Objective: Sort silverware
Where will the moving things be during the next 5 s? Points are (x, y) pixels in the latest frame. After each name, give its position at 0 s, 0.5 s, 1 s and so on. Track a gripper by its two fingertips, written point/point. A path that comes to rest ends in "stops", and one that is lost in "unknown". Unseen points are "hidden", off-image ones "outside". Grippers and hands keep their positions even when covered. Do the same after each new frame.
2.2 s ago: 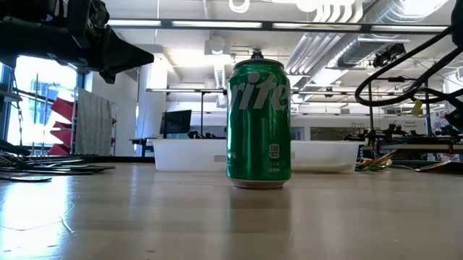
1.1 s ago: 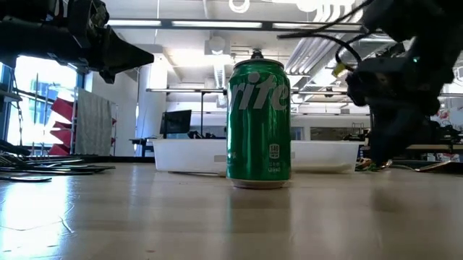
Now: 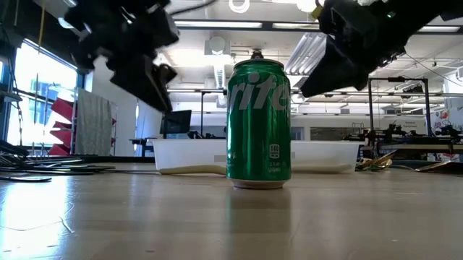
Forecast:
cream-handled knife: (166, 170) (168, 170) (176, 170) (174, 170) (174, 170) (187, 171) (194, 171) (198, 171) (208, 171) (222, 171) (248, 172)
robot's left gripper: (170, 113)/(166, 112) (177, 173)/(169, 176) (181, 174)/(180, 174) (211, 127)/(211, 127) (178, 164)/(178, 164) (201, 164)/(201, 164) (197, 153)/(197, 153) (219, 171)/(219, 171) (211, 162)/(211, 162) (207, 170)/(207, 170) (234, 128)/(234, 128)
robot's right gripper: (303, 93)/(304, 95) (307, 94)/(308, 97) (307, 94)/(308, 97) (307, 87)/(308, 90) (308, 86)/(309, 89) (308, 84)/(308, 87) (308, 85)/(309, 88) (309, 86)/(310, 89) (310, 88)/(311, 91) (310, 88)/(311, 91) (310, 99)/(310, 102)

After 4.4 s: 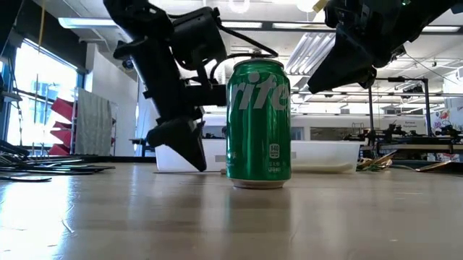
green Sprite can: (259, 124) (259, 124) (259, 124) (259, 124) (259, 124) (259, 124) (259, 124) (257, 124) (250, 124) (245, 123) (245, 123)
cream-handled knife: (216, 171) (243, 172) (258, 173) (259, 173) (271, 159) (280, 157) (282, 167) (284, 176) (285, 176) (290, 176) (310, 176)
robot's left gripper: (204, 169)/(204, 169) (240, 133)/(240, 133) (206, 103)/(206, 103) (186, 129)/(186, 129) (181, 133)/(181, 133) (183, 131)/(183, 131) (184, 131)/(184, 131) (186, 129)/(186, 129) (185, 130)/(185, 130) stops
robot's right gripper: (310, 87)/(311, 90) (309, 90)/(310, 92) (288, 145)/(289, 145) (292, 178)/(290, 175) (294, 182)/(294, 181) (292, 102)/(292, 102) (298, 128)/(298, 129) (288, 148)/(295, 157) (307, 197)/(313, 190) (328, 186)/(329, 184) (326, 104)/(326, 104)

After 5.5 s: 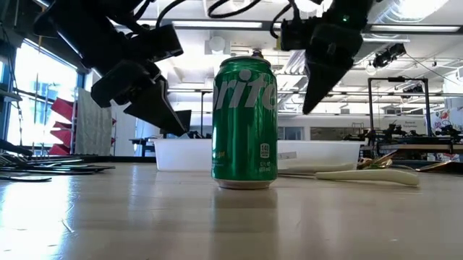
cream-handled knife: (330, 176) (330, 176) (329, 176) (314, 149) (288, 121) (282, 147) (282, 162) stops
robot's right gripper: (308, 112)/(308, 112) (358, 156)/(357, 155) (376, 196)/(375, 194) (359, 146)/(359, 146) (314, 121)/(313, 120) (313, 147)/(310, 145) (335, 115)/(333, 116) outside outside outside (414, 146)/(415, 145)

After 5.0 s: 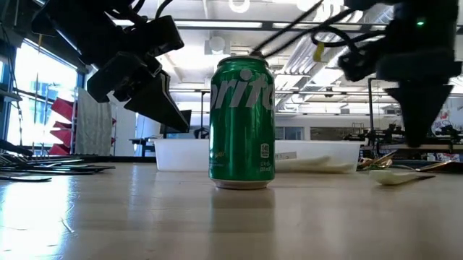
cream-handled knife: (400, 178) (430, 180) (454, 181) (458, 181) (452, 181) (446, 180) (442, 155) (364, 99) (278, 123) (279, 132) (280, 143)
robot's right gripper: (414, 146)/(415, 145) (372, 169)/(377, 172) outside outside outside outside outside (358, 102)/(358, 103) (296, 135)/(295, 134) (297, 140)/(295, 139) (301, 141)/(299, 140)

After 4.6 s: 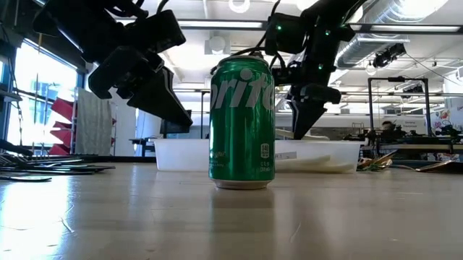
cream-handled knife: (279, 134) (281, 145) (282, 156) (282, 161) stops
gold spoon with green handle: (415, 168) (415, 168) (415, 168) (415, 168) (415, 168) (415, 168) (415, 168) (415, 168) (409, 146) (378, 113) (284, 92)
robot's right gripper: (297, 140)/(295, 139) (303, 141)/(301, 141) (305, 141)/(303, 140) (315, 124)/(312, 122) (365, 85)/(362, 89) (403, 143)/(405, 143) (385, 162)/(388, 160) (397, 170)/(399, 168) (408, 162)/(408, 162) (357, 104)/(357, 104) (275, 110)/(275, 110)

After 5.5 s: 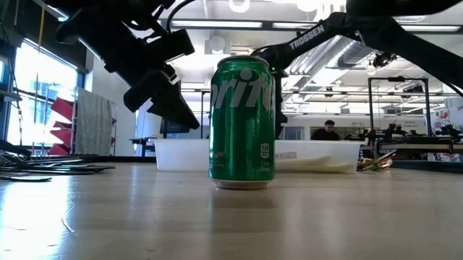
gold spoon: (375, 162) (375, 162) (375, 162) (375, 162) (376, 163) (378, 164) (380, 164) (381, 165) (381, 165) (383, 163) (384, 161)
robot's left gripper: (198, 126)/(198, 126) (205, 117)/(205, 117) (209, 112)/(209, 112) (209, 111)/(209, 111) (210, 110)/(210, 110) (211, 109)/(211, 109) (211, 109)/(211, 109) (207, 77)/(207, 77) (204, 66)/(204, 66) (201, 70)/(201, 70) (201, 71)/(201, 71)
robot's right gripper: (272, 149)/(272, 149) (277, 151)/(277, 150) (296, 101)/(295, 102) (335, 109)/(335, 111) (369, 156)/(368, 157) (379, 169)/(378, 169) (381, 153)/(381, 153) (362, 148)/(362, 148) (369, 162)/(370, 160) (363, 166)/(366, 165) (373, 158)/(373, 158)

